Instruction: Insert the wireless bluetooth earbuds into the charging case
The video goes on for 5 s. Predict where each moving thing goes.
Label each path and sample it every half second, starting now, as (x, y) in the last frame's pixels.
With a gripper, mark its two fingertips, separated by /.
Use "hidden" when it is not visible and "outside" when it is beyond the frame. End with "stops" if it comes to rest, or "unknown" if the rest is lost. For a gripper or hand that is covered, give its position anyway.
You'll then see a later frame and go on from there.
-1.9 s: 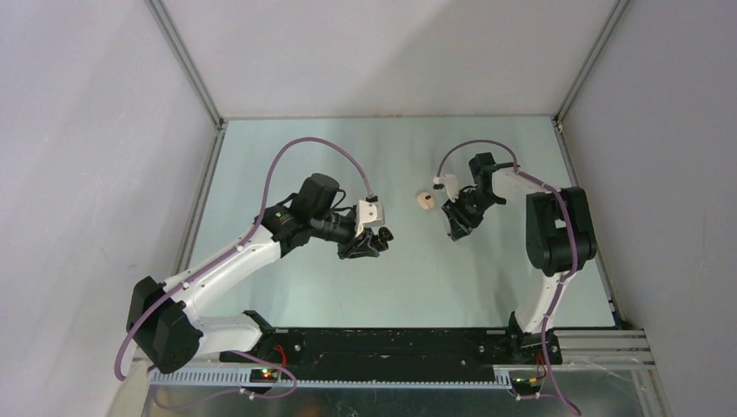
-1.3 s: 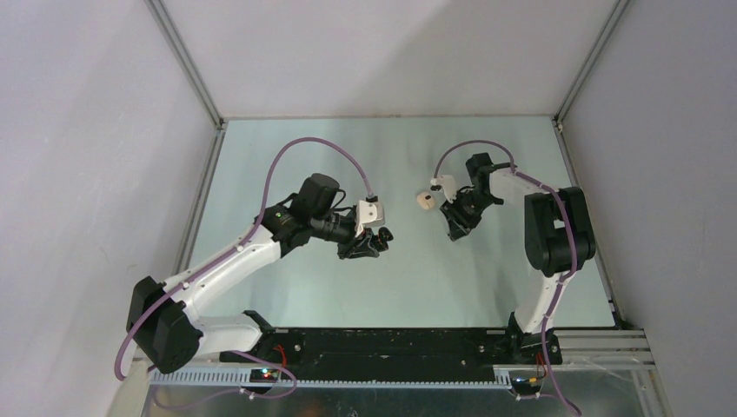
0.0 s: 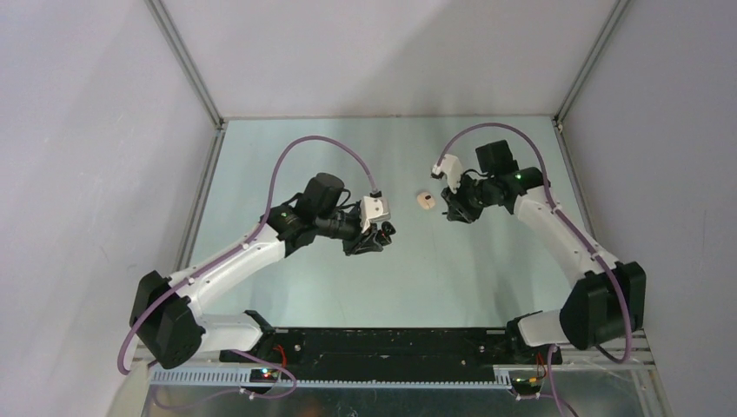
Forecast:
black earbud: (444, 214) (421, 225) (398, 237) (394, 243) hidden hidden hidden hidden hidden (396, 247) (399, 240)
robot's right gripper: (448, 217)/(450, 213) (412, 242)/(413, 237) (399, 241)/(400, 238) (398, 247)/(399, 244) (395, 251)/(397, 248) (394, 254)/(395, 251) (393, 257)/(394, 255) (391, 255)/(392, 253) (391, 253)/(393, 251) (394, 249)/(395, 247) (400, 241)/(401, 240)

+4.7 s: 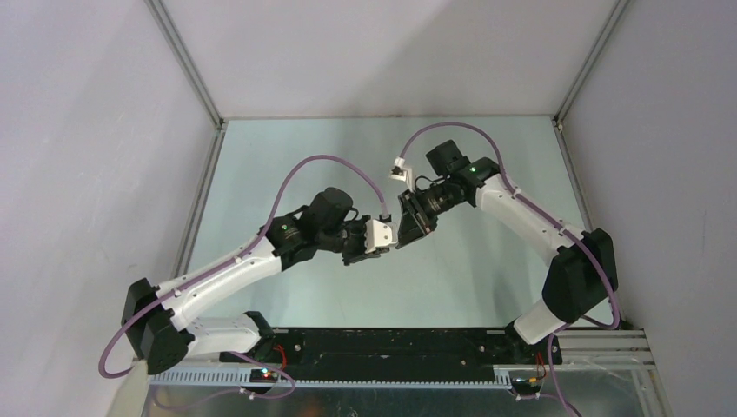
black earbud: (396, 247) (400, 238) (408, 235) (427, 242) (435, 246) (441, 249) (441, 249) (441, 249) hidden hidden (441, 249)
robot's left gripper: (380, 247)/(380, 255) (376, 240)/(376, 249) (379, 256)/(379, 264) (383, 273)/(382, 281) (384, 277)/(383, 285) (381, 257)/(380, 264) stops
robot's right gripper: (396, 245)/(398, 243) (400, 241)/(402, 241) (411, 236)/(413, 234) (435, 246)/(438, 245) (434, 252)/(447, 247) (431, 228)/(445, 201) (398, 248)/(401, 211) (385, 253)/(388, 218) (395, 240)/(403, 205) (407, 251)/(409, 215) (382, 257)/(383, 224)

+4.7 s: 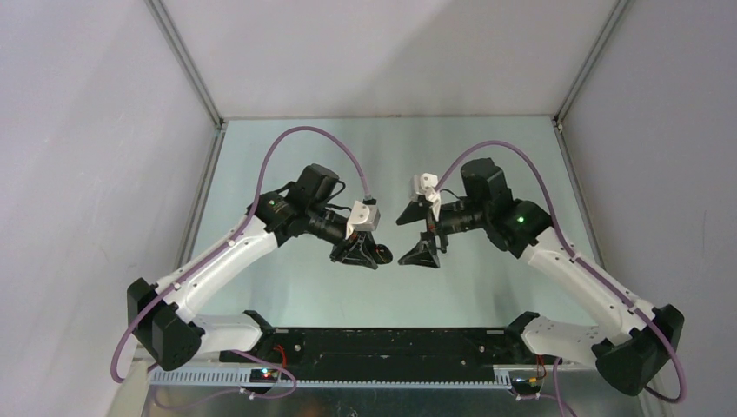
robot's right gripper: (398, 260)/(396, 224) (381, 256)/(383, 223) (387, 249)/(391, 215) (396, 244)/(398, 208) (442, 243)/(445, 206) (450, 243)/(455, 221) (446, 259)/(449, 241) (443, 253)/(446, 238) (442, 255)/(443, 244) (442, 250)/(442, 246) (442, 223)/(442, 219)

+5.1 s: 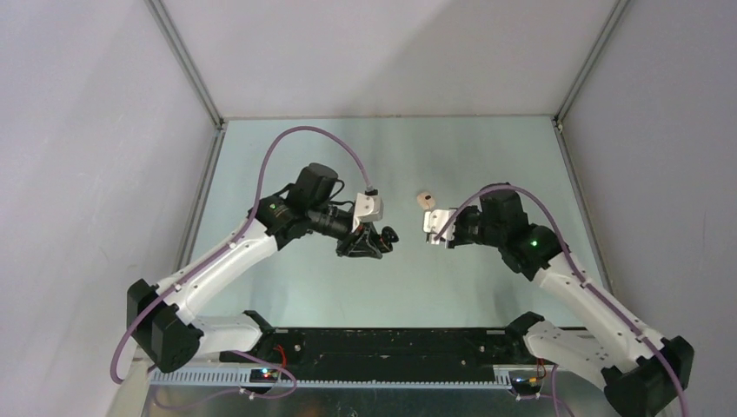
robot's right gripper: (438, 221)/(438, 217) (422, 243)/(421, 240) (410, 241)/(409, 237) (401, 241)/(400, 237) (401, 246)/(400, 243) (400, 242)/(398, 239) (397, 245)/(396, 241) (394, 246)/(393, 243) (394, 248)/(393, 244) stops

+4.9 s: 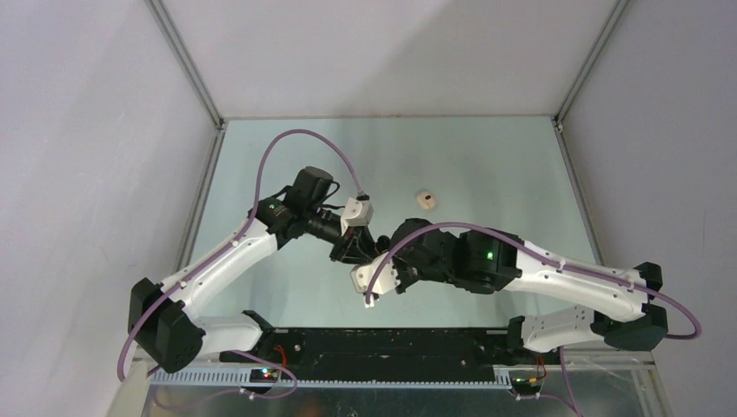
black charging case: (380, 245) (380, 242) (380, 241) (380, 241) (380, 241) (380, 241) hidden hidden (328, 208) (296, 192) (293, 195)
robot's left gripper: (381, 258)/(379, 265) (382, 254)/(380, 261) (382, 254)/(381, 261) (382, 255)/(381, 261) (382, 254)/(381, 260) (382, 252)/(381, 258) (382, 254)/(380, 260) (373, 248)/(371, 255) (331, 214)/(332, 223) (299, 202)/(302, 209) (297, 203)/(300, 210)
robot's right gripper: (397, 251)/(396, 247) (398, 252)/(397, 249) (398, 252)/(396, 249) (397, 253)/(395, 250) (395, 252)/(394, 250) (391, 252)/(390, 249) (385, 251)/(380, 236) (391, 240)/(388, 215) (379, 201)/(387, 164) (335, 188)/(348, 176) (319, 226)/(324, 206)

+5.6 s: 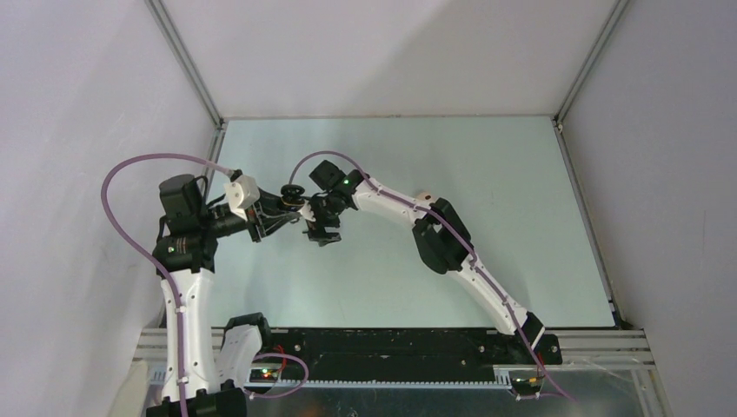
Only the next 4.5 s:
black earbud: (307, 232) hidden hidden hidden hidden hidden hidden hidden (408, 236) (400, 237)
robot's right gripper: (321, 245)/(312, 221) (320, 247)/(308, 227) (316, 247)/(304, 230) (311, 234)/(304, 220) (312, 234)/(305, 224) (311, 234)/(308, 230) (313, 234)/(311, 231) (354, 244)/(353, 241) (407, 234)/(408, 233) (397, 227)/(402, 222)

